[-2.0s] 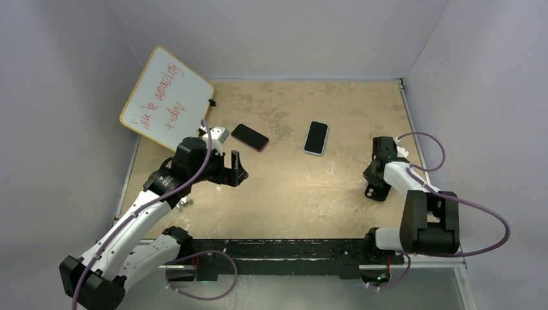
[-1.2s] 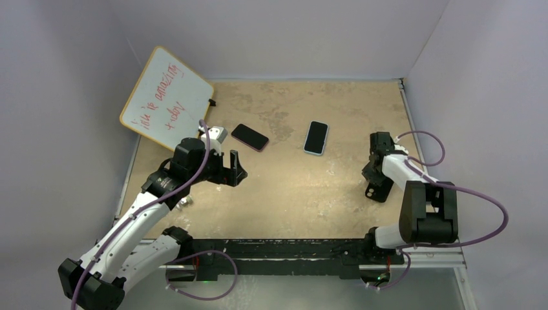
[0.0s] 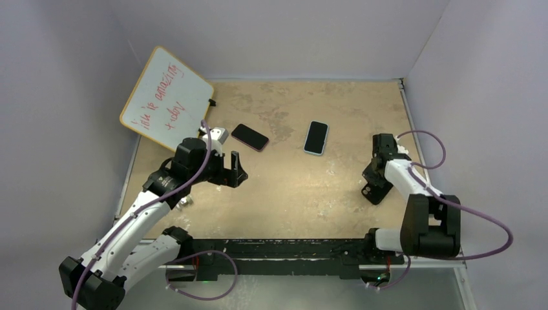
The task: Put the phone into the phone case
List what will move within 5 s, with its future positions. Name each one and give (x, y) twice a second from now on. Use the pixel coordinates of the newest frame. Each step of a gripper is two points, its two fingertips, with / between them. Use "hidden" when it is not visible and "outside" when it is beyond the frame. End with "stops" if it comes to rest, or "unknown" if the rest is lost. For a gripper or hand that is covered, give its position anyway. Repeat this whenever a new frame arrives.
black phone case: (379, 187) (336, 189) (297, 196) (289, 198) (289, 199) (289, 199) (289, 199) (289, 199) (291, 205) stops
purple-edged phone: (250, 137) (250, 137) (250, 137) (250, 137) (250, 137) (250, 137) (250, 136) (267, 146) (290, 164) (298, 169) (297, 168)
robot's left gripper: (225, 169)/(247, 175) (225, 170)/(247, 176) (213, 167)/(238, 170) (208, 166)/(233, 168) (204, 163)/(229, 167) (203, 163)/(228, 166) (203, 162)/(228, 165) (203, 163)/(228, 165) (203, 162)/(228, 165) (207, 164)/(231, 166) (232, 181)/(251, 183)
robot's right gripper: (370, 181)/(370, 181) (330, 186)/(330, 186) (284, 201)/(284, 201) (266, 187)/(289, 183) (258, 150)/(279, 143) (251, 143)/(268, 133) (249, 142)/(263, 133) (262, 148)/(278, 142) (289, 171)/(306, 169) (292, 176)/(312, 173) (287, 169)/(306, 165)

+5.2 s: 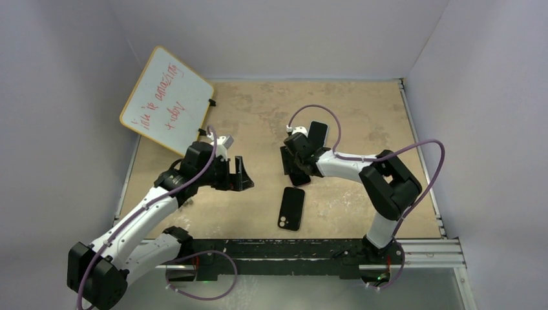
black phone case: (291, 208) (294, 213) (296, 215) (294, 213) (283, 207) (280, 207) (280, 207) (278, 206) (275, 201) (272, 196) (272, 196)
purple-edged phone: (296, 167) (310, 175) (323, 181) (329, 183) (329, 184) (316, 189) (304, 196) (299, 201) (293, 200) (287, 199) (282, 197)
robot's left gripper: (235, 182)/(253, 184) (248, 197)/(263, 197) (271, 204)/(285, 208) (285, 200)/(297, 205) (278, 198)/(278, 198) (263, 190)/(264, 189) (263, 200)/(270, 199) (271, 205)/(276, 205) (274, 207)/(275, 207) (263, 197)/(264, 197) (254, 192)/(266, 186)
robot's right gripper: (288, 168)/(304, 164) (304, 176)/(321, 175) (316, 179)/(333, 181) (322, 181)/(339, 184) (320, 182)/(337, 185) (307, 185)/(323, 188) (295, 193)/(311, 196) (290, 195)/(305, 200) (283, 194)/(296, 200) (280, 193)/(293, 200) (272, 189)/(285, 195)

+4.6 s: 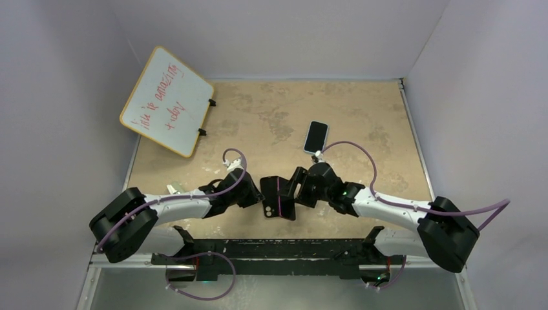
purple-edged phone: (287, 199) (281, 197) (275, 196) stops
robot's left gripper: (261, 198)/(264, 197) (248, 190)/(263, 184) (234, 188)/(251, 182) (233, 189)/(250, 183) (236, 192)/(252, 186) (238, 193)/(254, 187) (250, 199)/(260, 197) (260, 198)/(264, 197) (264, 197)/(265, 197) (263, 196)/(267, 195) (261, 190)/(265, 189)
robot's right gripper: (279, 193)/(292, 199) (269, 188)/(282, 193) (263, 190)/(277, 194) (263, 191)/(279, 194) (264, 192)/(280, 194) (262, 189)/(281, 192) (271, 187)/(282, 188) (281, 193)/(290, 194) (279, 197)/(283, 198) (280, 197)/(285, 197) (280, 189)/(284, 189)

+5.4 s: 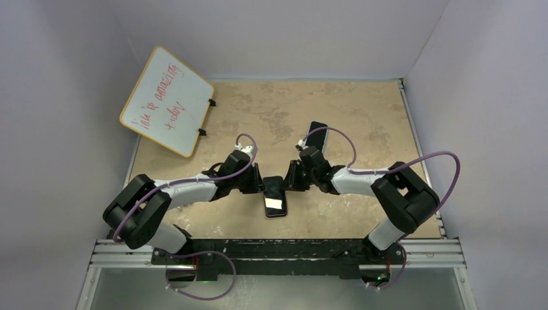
black phone case: (274, 197) (274, 197) (274, 197) (274, 197) (271, 196) (271, 193) (271, 189) (271, 186) (271, 182) (271, 178) (271, 176)
purple-edged phone: (274, 197) (274, 197) (274, 197) (274, 197) (271, 196) (271, 193) (271, 189) (271, 186) (271, 182) (271, 178) (271, 176)
robot's left gripper: (265, 189)/(267, 188) (264, 189)/(270, 189) (263, 195)/(265, 195) (264, 196)/(266, 196) (262, 198)/(264, 197) (262, 201)/(264, 200) (257, 186)/(268, 186) (253, 167)/(266, 170) (249, 152)/(261, 158) (259, 155)/(262, 161) (261, 160)/(259, 162)
robot's right gripper: (280, 188)/(283, 188) (279, 188)/(283, 188) (279, 193)/(287, 194) (275, 194)/(282, 196) (272, 193)/(277, 195) (274, 197)/(276, 197) (276, 193)/(277, 193) (275, 186)/(276, 185) (277, 181)/(277, 181) (278, 177)/(278, 177) (278, 176)/(278, 176)

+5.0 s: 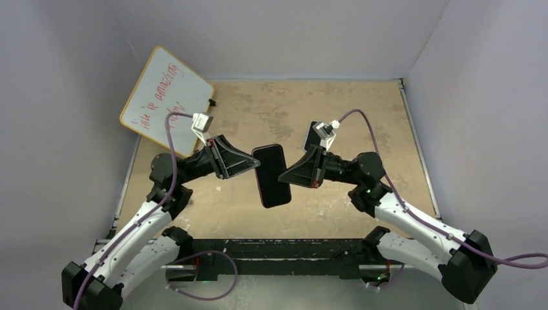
black phone case: (271, 176) (271, 176) (271, 166) (271, 157) (274, 152) (275, 154) (271, 171) (271, 178) (269, 179) (267, 176) (264, 173)
purple-edged phone: (271, 176) (271, 176) (271, 166) (271, 157) (274, 152) (275, 154) (271, 171) (271, 178) (269, 179) (267, 176) (264, 173)
robot's left gripper: (261, 160)/(260, 161) (261, 160)/(261, 160) (261, 162)/(262, 162) (262, 166)/(263, 166) (262, 168)/(265, 166) (264, 170)/(265, 170) (261, 171)/(266, 169) (257, 160)/(261, 159) (256, 161)/(259, 160) (252, 165)/(260, 163) (262, 170)/(263, 169)
robot's right gripper: (278, 176)/(278, 176) (277, 176)/(277, 175) (277, 164)/(277, 164) (276, 158)/(276, 158) (279, 153)/(279, 153) (280, 155)/(280, 155) (276, 170)/(276, 170) (275, 177)/(275, 177) (274, 178)/(274, 178) (272, 174)/(272, 174) (268, 172)/(268, 172)

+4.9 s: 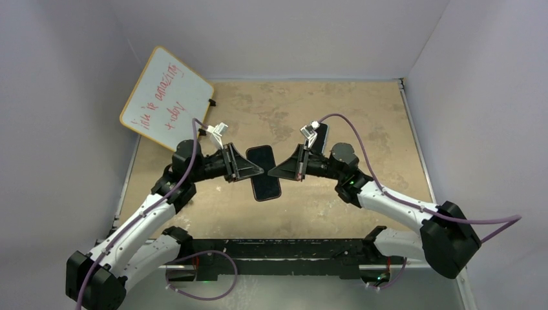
black phone case: (264, 173) (264, 173) (262, 166) (259, 161) (260, 163) (266, 174) (268, 173) (275, 167) (277, 168) stops
purple-edged phone: (264, 173) (264, 173) (262, 166) (259, 161) (260, 163) (266, 174) (268, 173) (275, 167) (277, 168) stops
robot's left gripper: (261, 171)/(263, 170) (261, 170)/(262, 170) (261, 163)/(261, 163) (259, 159)/(259, 159) (257, 159)/(259, 159) (264, 172)/(265, 172) (262, 172)/(266, 173) (259, 182)/(264, 180) (261, 187)/(265, 183) stops
robot's right gripper: (268, 172)/(268, 172) (270, 176)/(272, 177) (267, 186)/(271, 189) (266, 186)/(266, 186) (268, 183)/(269, 186) (270, 179)/(274, 181) (271, 176)/(271, 176) (278, 169)/(278, 169) (280, 171)/(280, 171) stops

